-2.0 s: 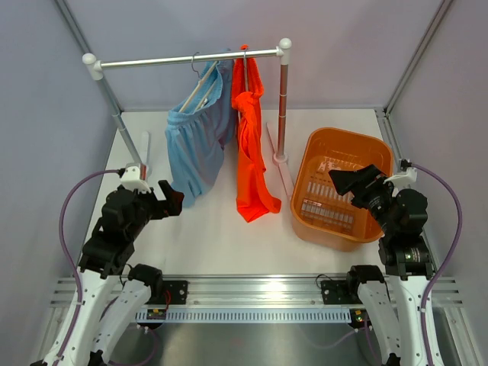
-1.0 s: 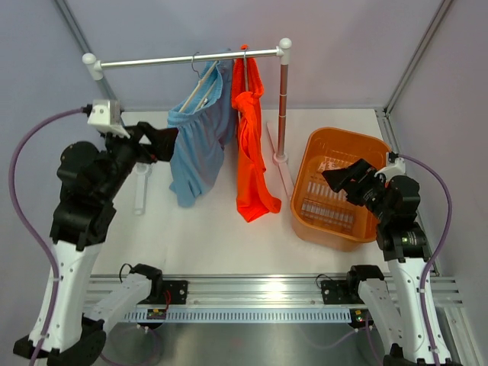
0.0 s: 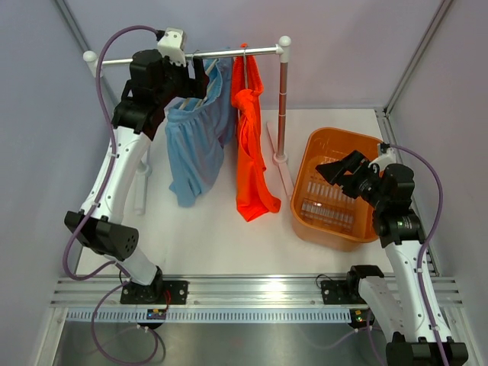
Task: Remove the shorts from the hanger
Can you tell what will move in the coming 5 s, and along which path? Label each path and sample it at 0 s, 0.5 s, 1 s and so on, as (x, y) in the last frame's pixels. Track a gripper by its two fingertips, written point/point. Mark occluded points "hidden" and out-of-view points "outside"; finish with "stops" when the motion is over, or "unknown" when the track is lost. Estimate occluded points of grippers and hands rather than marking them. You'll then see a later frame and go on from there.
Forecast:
light blue shorts: (200, 133) (200, 133) (202, 131) (202, 128) (191, 127) (196, 163) (195, 203) (189, 220) stops
cream hanger: (201, 87) (201, 87) (201, 87) (197, 87) (182, 90) (187, 141) (187, 191) (182, 210) stops
robot's left gripper: (182, 73)/(208, 78) (189, 76)/(207, 80) (203, 84)/(213, 87) (200, 85)/(201, 85) (186, 88)/(187, 88) (191, 134)/(191, 134) (194, 184)/(194, 184) (191, 203)/(191, 203) (191, 208)/(192, 208) stops
robot's right gripper: (318, 166)/(333, 176) (318, 165)/(333, 175) (318, 165)/(333, 174) (318, 165)/(332, 175) (318, 164)/(333, 173) (315, 167)/(330, 172) (263, 179)/(279, 173) (210, 189)/(232, 183) (203, 188)/(223, 183) (205, 193)/(217, 190) (213, 179)/(213, 179)

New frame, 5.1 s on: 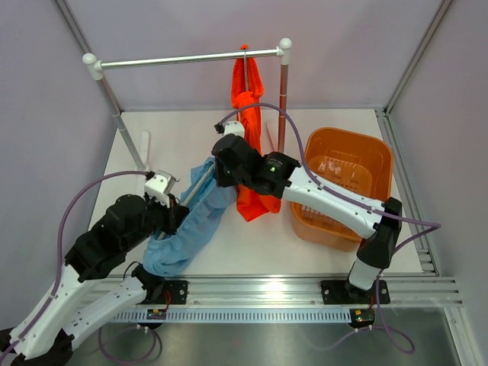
light blue shorts: (190, 220) (190, 217) (188, 220) (195, 223) (195, 227) (227, 259) (273, 176) (351, 121) (374, 153) (334, 194) (333, 199)
cream hanger: (182, 211) (185, 204) (185, 191) (183, 172) (169, 146) (171, 140) (176, 172) (175, 189) (177, 191) (182, 188) (189, 163)
bright orange shorts: (251, 143) (252, 143) (251, 143) (251, 143) (252, 143) (252, 142) (253, 137) (255, 127) stops
robot's left gripper: (188, 209)/(188, 209) (185, 208)/(185, 208) (183, 188)/(184, 188) (183, 166)/(184, 166) (168, 144)/(168, 144) (169, 135)/(170, 135) (180, 164)/(180, 164) (178, 183)/(178, 184) (180, 184)/(180, 184) (184, 184)/(184, 184) (193, 155)/(194, 155)
robot's right gripper: (217, 174)/(217, 174) (226, 164)/(226, 164) (209, 208)/(209, 208) (192, 247)/(192, 247) (214, 252)/(214, 252) (248, 225)/(248, 225) (305, 100)/(305, 100) (432, 37)/(432, 37) (419, 57)/(419, 57) (332, 125)/(332, 125) (317, 148)/(339, 156)

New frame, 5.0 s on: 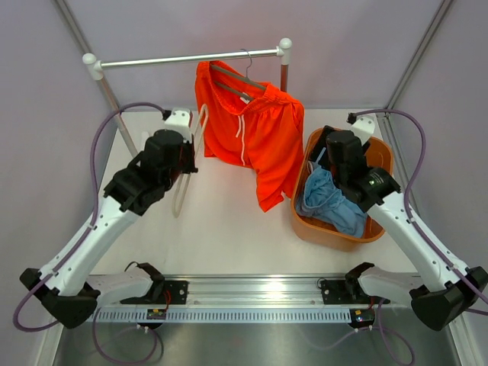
cream hanger: (190, 161) (179, 125) (176, 111) (172, 96) (169, 86) (167, 95) (164, 99) stops
robot's left gripper: (192, 151)/(193, 152) (181, 116)/(181, 116) (172, 91)/(173, 91) (173, 87)/(173, 87) (169, 76)/(170, 76) (169, 86)/(170, 86) (164, 96)/(175, 93) (142, 86)/(174, 82) (216, 92)/(247, 96) (239, 91)/(265, 88) (240, 83)/(263, 76)

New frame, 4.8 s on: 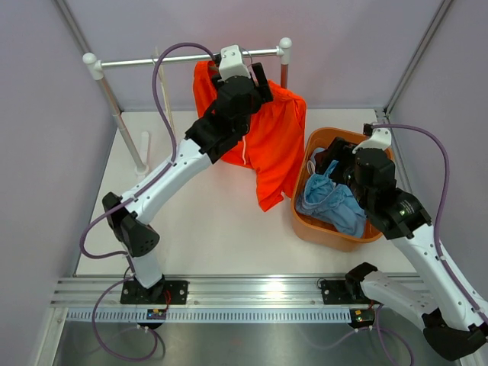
bright orange shorts: (253, 128) (253, 128) (252, 128) (243, 126) (245, 126) (243, 126) (240, 128) (229, 140) (224, 149) (223, 184) (223, 195)
grey hanger: (243, 83) (243, 83) (242, 81) (237, 73) (240, 74) (240, 73) (238, 80) (229, 90) (227, 100) (227, 154) (228, 171)
robot's left gripper: (239, 86)/(264, 79) (244, 79)/(264, 72) (240, 80)/(251, 75) (233, 76)/(237, 74) (234, 74)/(242, 72) (239, 74)/(239, 74) (237, 78)/(238, 78) (227, 89)/(227, 89) (226, 95)/(226, 95) (228, 147)/(228, 147) (232, 161)/(232, 161)
robot's right gripper: (318, 154)/(341, 161) (318, 156)/(342, 162) (318, 156)/(342, 162) (317, 156)/(340, 162) (316, 156)/(340, 162) (316, 156)/(340, 162) (315, 155)/(339, 161) (313, 154)/(337, 159) (312, 155)/(335, 160) (278, 157)/(300, 157) (258, 158)/(279, 157)

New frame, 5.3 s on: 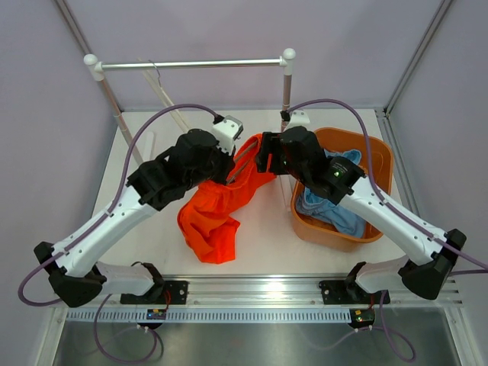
cream hanger: (169, 101) (166, 103) (164, 104) (163, 104) (161, 104) stops
bright orange shorts: (223, 198) (221, 199) (220, 204) (221, 207) (225, 217) (233, 222) (302, 156) (330, 152) (333, 165) (327, 178) (328, 184)
grey hanger: (228, 177) (224, 179) (222, 181) (221, 164) (221, 139) (220, 118) (202, 128) (201, 136) (202, 142) (204, 145) (209, 148)
robot's left gripper: (234, 164)/(234, 164) (230, 167)/(231, 168) (225, 176)/(225, 176) (213, 168)/(213, 168) (219, 139)/(219, 139) (216, 116)/(216, 116) (196, 127)/(196, 127) (197, 137)/(198, 137) (198, 138)/(199, 138) (200, 141)/(200, 141) (205, 144)/(206, 144)
robot's right gripper: (256, 158)/(276, 157) (257, 153)/(271, 153) (264, 149)/(264, 149) (260, 154)/(260, 154) (234, 190)/(234, 190) (242, 180)/(242, 180) (357, 63)/(357, 63) (436, 39)/(436, 39) (363, 78)/(363, 78) (372, 148)/(374, 149) (345, 153)/(366, 165)

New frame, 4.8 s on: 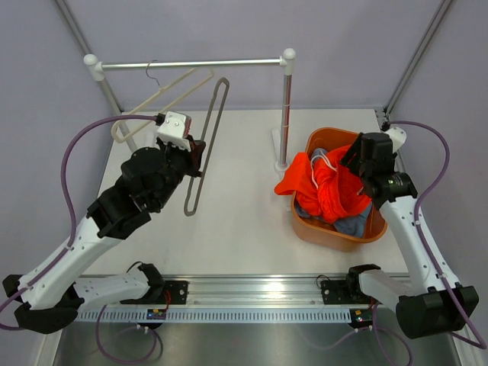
grey hanger: (207, 146) (211, 150) (215, 152) (217, 152) (222, 149) (234, 128) (238, 116) (233, 103) (233, 84) (237, 90) (234, 137)
robot's left gripper: (204, 142)/(204, 143) (209, 145)/(209, 145) (213, 146)/(214, 146) (216, 146)/(216, 147) (223, 139)/(223, 139) (232, 117)/(232, 117) (238, 104)/(238, 104) (232, 92)/(232, 92) (230, 74)/(231, 74) (234, 80)/(236, 81) (227, 82)/(232, 83)
robot's right gripper: (347, 156)/(364, 166) (348, 149)/(367, 160) (317, 177)/(317, 177) (328, 189)/(328, 189) (333, 184)/(334, 184) (330, 162)/(335, 165) (330, 160)/(335, 163) (327, 161)/(332, 164) stops

